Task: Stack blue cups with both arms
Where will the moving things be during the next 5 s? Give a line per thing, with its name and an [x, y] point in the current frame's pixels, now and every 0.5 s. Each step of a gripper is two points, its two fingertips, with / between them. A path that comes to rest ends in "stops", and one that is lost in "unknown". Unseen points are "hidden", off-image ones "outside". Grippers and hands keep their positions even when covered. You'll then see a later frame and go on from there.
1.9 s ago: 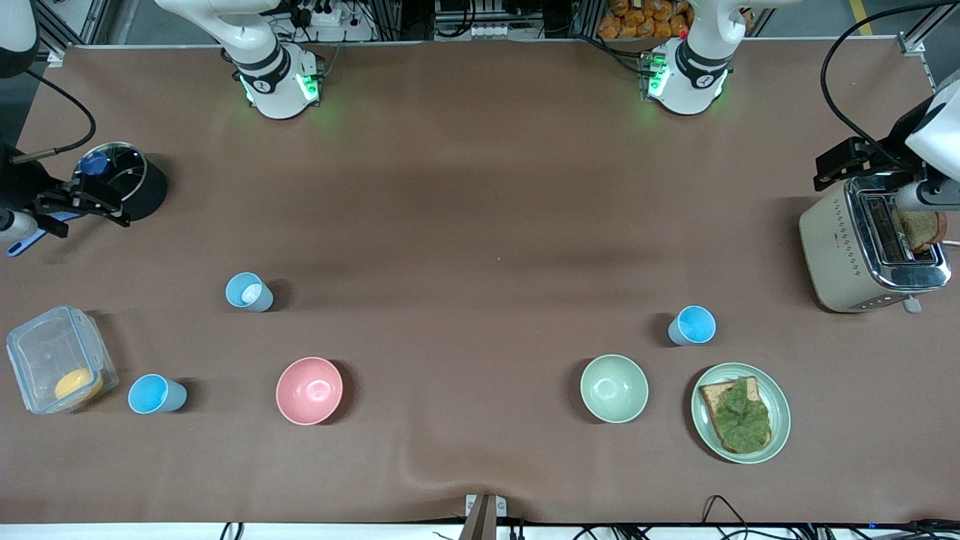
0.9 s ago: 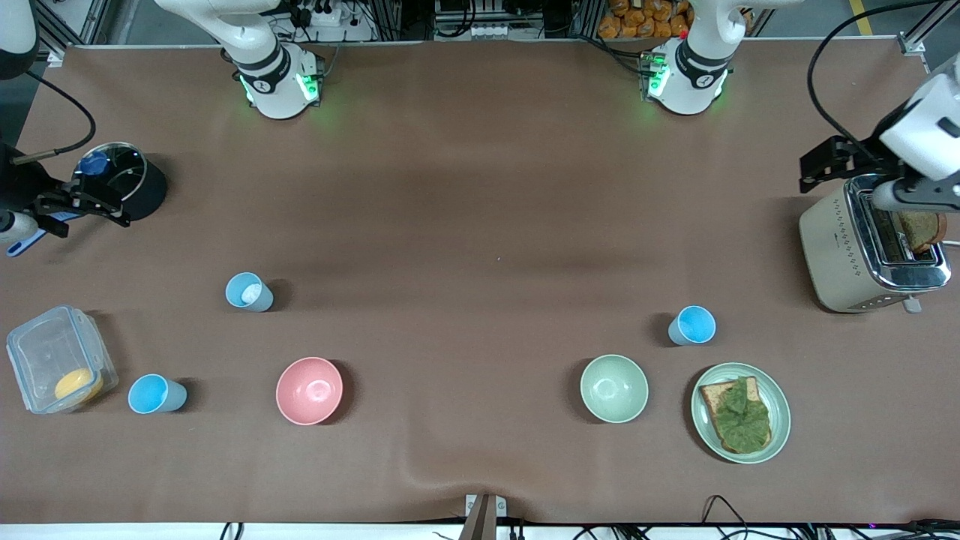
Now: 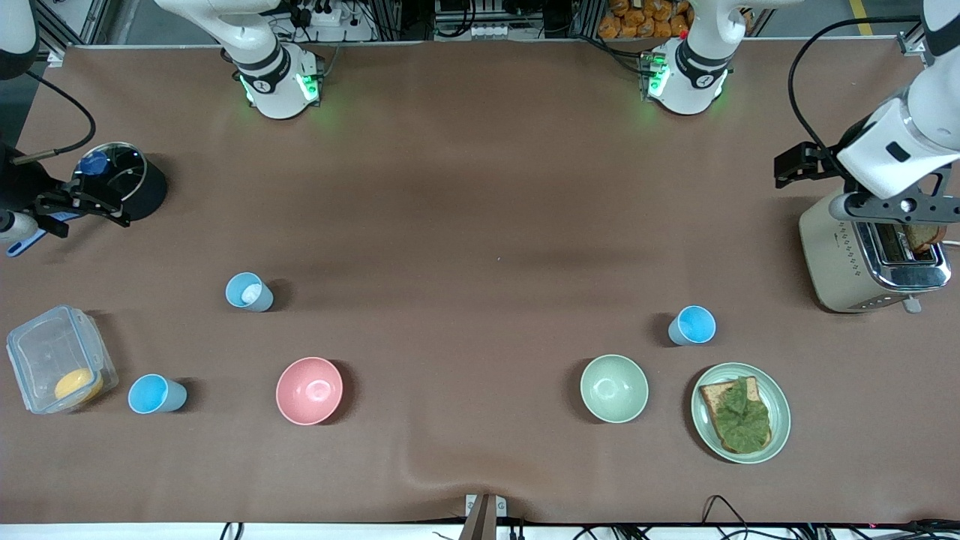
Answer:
blue cup with white inside: [249, 293] [249, 293] [249, 293] [249, 293] [249, 293] [249, 293] [249, 293] [249, 293] [248, 291] [259, 285] [339, 276]
robot's left gripper: [780, 184]/[843, 187] [813, 218]/[876, 217] [802, 258]/[861, 255] [783, 317]/[838, 315] [744, 382]/[793, 378] [729, 392]/[775, 389] [722, 371]/[767, 367] [711, 336]/[756, 334] [685, 318]/[728, 318] [682, 321]/[725, 322] [691, 338]/[710, 340]
robot's right gripper: [70, 232]/[127, 222] [70, 232]/[127, 222] [70, 232]/[127, 222] [71, 231]/[127, 221] [86, 233]/[139, 224] [146, 275]/[191, 268] [194, 298]/[234, 292] [215, 296]/[248, 291] [234, 295]/[239, 294] [231, 286]/[233, 286] [323, 277]/[324, 277]

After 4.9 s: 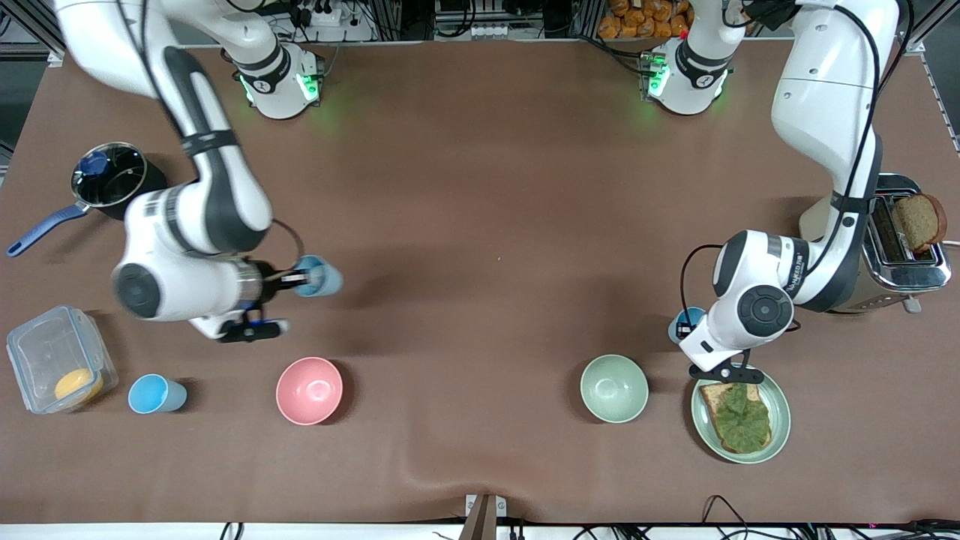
blue cup with white inside: [317, 278] [437, 270] [475, 279] stops
blue cup: [691, 328] [692, 339] [727, 324] [706, 317] [619, 319] [523, 314] [489, 304] [483, 291] [481, 286] stops
robot's left gripper: [690, 338]/[714, 339] [700, 339]/[704, 340] [740, 328]/[745, 328] [727, 321]/[732, 322] [638, 328]/[642, 328] [531, 317]/[534, 317] [498, 306]/[502, 306] [506, 291]/[510, 290] [502, 281]/[506, 281] stops
robot's right gripper: [302, 278]/[303, 278] [421, 270]/[422, 270] [466, 279]/[468, 279] [461, 276]/[483, 278] [379, 271]/[423, 274] [220, 258]/[268, 253] [150, 240]/[202, 232] [119, 229]/[173, 222] [78, 227]/[137, 218] stops

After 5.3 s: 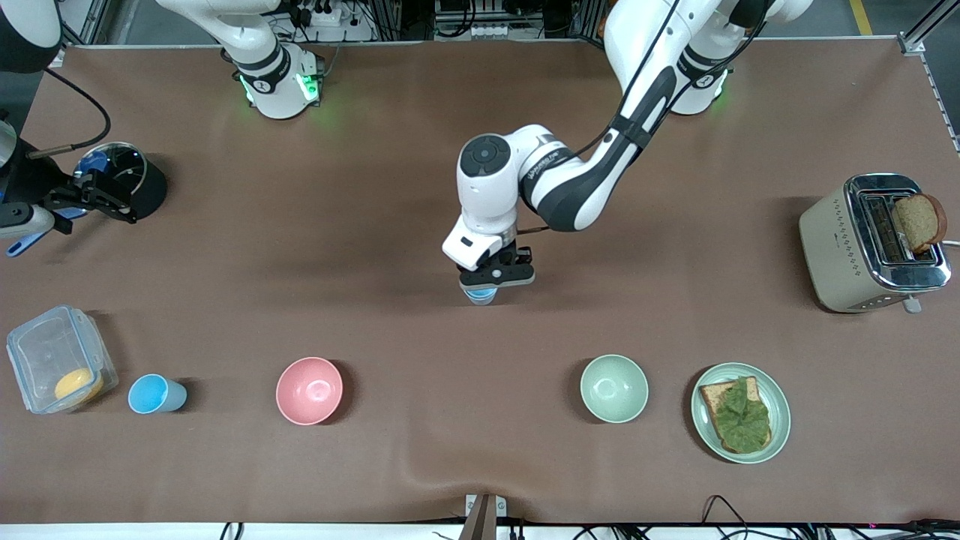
robot's left gripper: [482, 284]/[504, 281] [487, 293]/[538, 291] [637, 352]/[694, 348] [725, 355]/[771, 337] [727, 258]/[774, 237] [759, 202]/[817, 190] [788, 184]/[852, 186] [824, 172]/[888, 178] [844, 164]/[910, 169] [811, 170]/[876, 174] unknown

